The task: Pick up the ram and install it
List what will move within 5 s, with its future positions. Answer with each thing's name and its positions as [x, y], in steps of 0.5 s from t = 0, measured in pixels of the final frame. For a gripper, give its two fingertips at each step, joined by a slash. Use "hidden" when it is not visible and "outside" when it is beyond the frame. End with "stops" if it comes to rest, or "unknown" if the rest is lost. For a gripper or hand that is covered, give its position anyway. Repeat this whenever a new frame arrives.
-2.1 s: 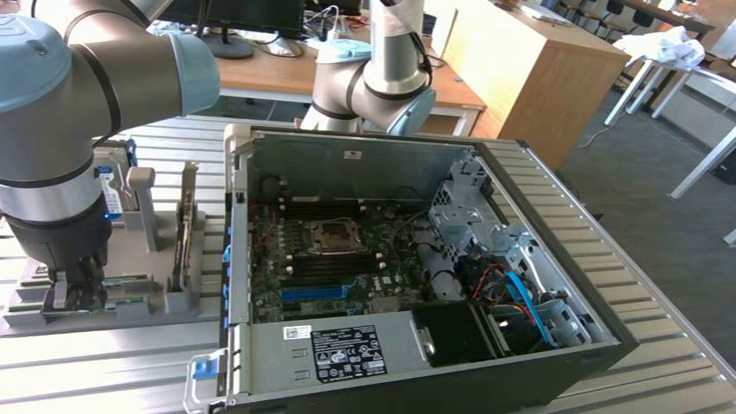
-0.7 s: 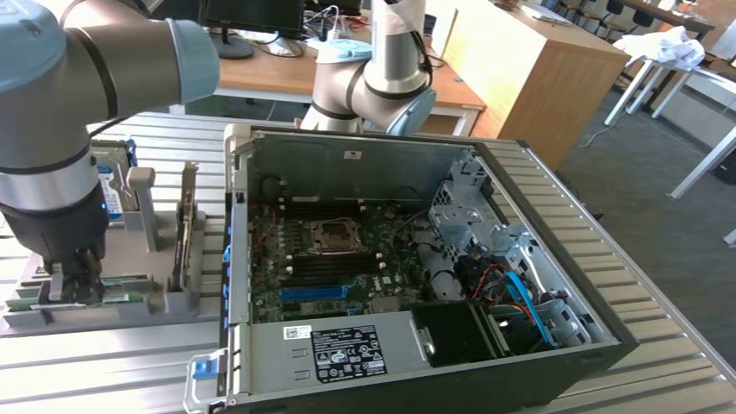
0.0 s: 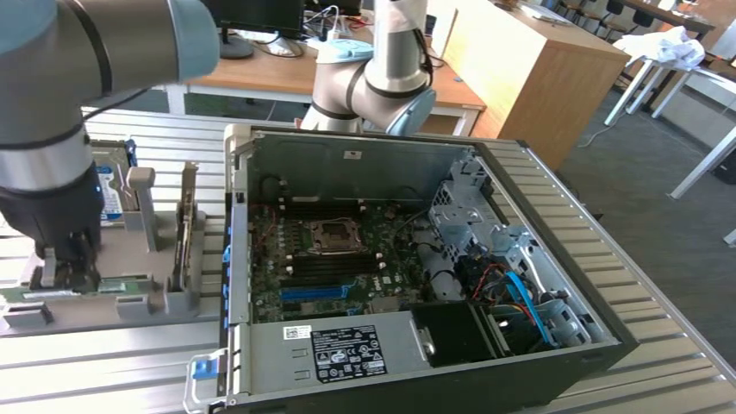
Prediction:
green RAM stick: [66, 291] [61, 280] [55, 268] [49, 254] [44, 241] [39, 228] [35, 217] [30, 205] [25, 192] [22, 182] [22, 182]
gripper: [88, 288]/[87, 289] [83, 277]/[83, 278] [79, 265]/[78, 266] [74, 251]/[73, 252] [69, 238]/[68, 239] [63, 224]/[63, 226] [59, 212]/[58, 213] [54, 199]/[53, 200] [49, 186]/[48, 187] [45, 175]/[44, 177] [45, 175]/[44, 176]

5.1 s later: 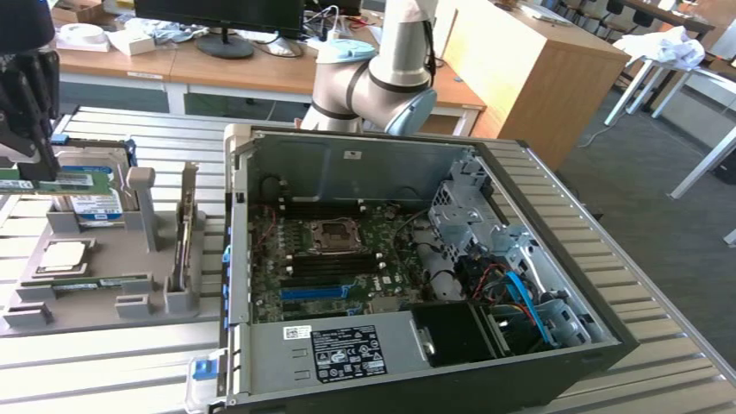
green RAM stick: [22, 182] [39, 182] [54, 182] [66, 182] [81, 182] [93, 183] [105, 183] [116, 183] [128, 184] [140, 184] [148, 184]
gripper: [45, 175]/[45, 176] [58, 175]/[57, 177] [73, 176]/[73, 177] [88, 176]/[87, 178] [102, 177]/[102, 178] [116, 177]/[116, 178] [128, 178]/[128, 179] [139, 178]/[139, 179] [151, 179]/[150, 180] [162, 179]/[162, 180] [172, 179]/[172, 181]

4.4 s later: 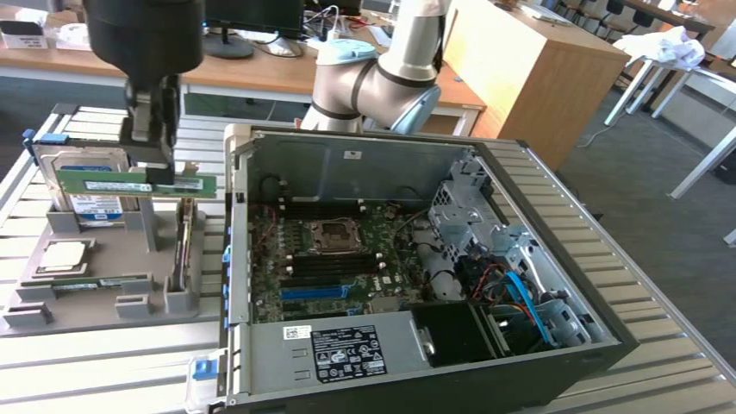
green RAM stick: [138, 184] [146, 184] [154, 184] [161, 184] [169, 185] [181, 185] [191, 186] [203, 186] [215, 187] [227, 187] [240, 187]
gripper: [160, 179]/[159, 180] [170, 179]/[170, 181] [178, 179]/[178, 181] [185, 180]/[184, 181] [190, 180]/[190, 181] [200, 180]/[200, 182] [210, 181]/[210, 182] [221, 181]/[221, 182] [232, 181]/[232, 183] [245, 182]/[245, 183] [258, 182]/[258, 183]

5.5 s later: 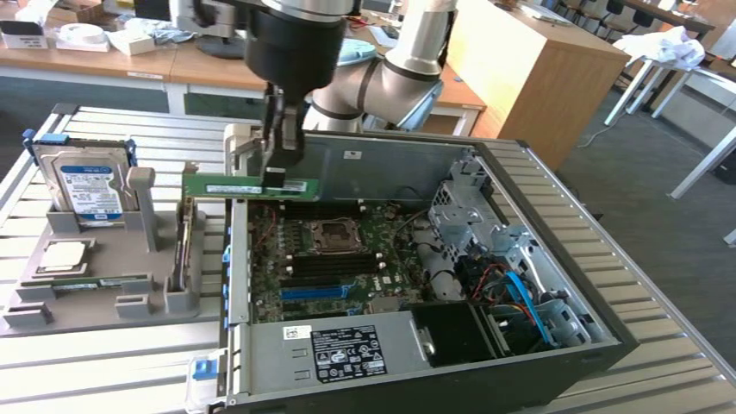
green RAM stick: [252, 187] [266, 187] [282, 187] [296, 188] [308, 189] [320, 189] [331, 189] [342, 189] [352, 189] [362, 190] [365, 189]
gripper: [272, 183]/[272, 184] [285, 183]/[285, 184] [298, 183]/[299, 184] [310, 184]/[310, 185] [323, 184]/[324, 185] [337, 184]/[337, 185] [349, 185]/[350, 186] [360, 185]/[361, 186] [371, 185]/[371, 186] [380, 186]/[380, 187] [387, 186]/[387, 187]

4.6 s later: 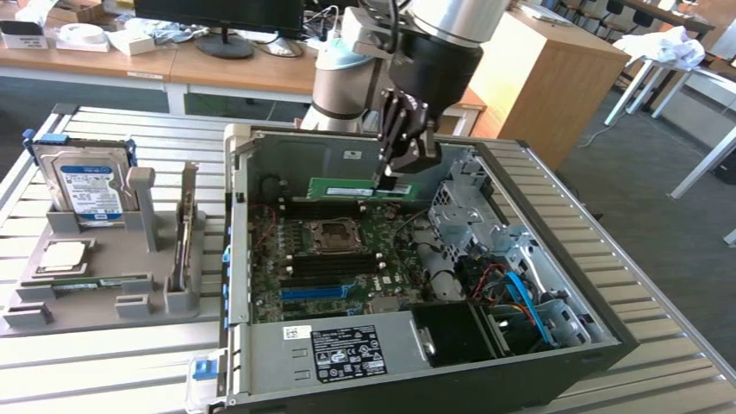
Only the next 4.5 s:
green RAM stick: [363, 190] [365, 189] [367, 189] [369, 189] [367, 186] [366, 182] [364, 178] [363, 175] stops
gripper: [382, 186]/[382, 187] [388, 186]/[388, 187] [389, 186]/[390, 187] [389, 185]/[389, 186] [388, 182]/[388, 183] [386, 179]/[386, 180] [384, 175]/[385, 176] [383, 172]/[383, 172] [381, 169]/[382, 170] [380, 166]/[380, 167]

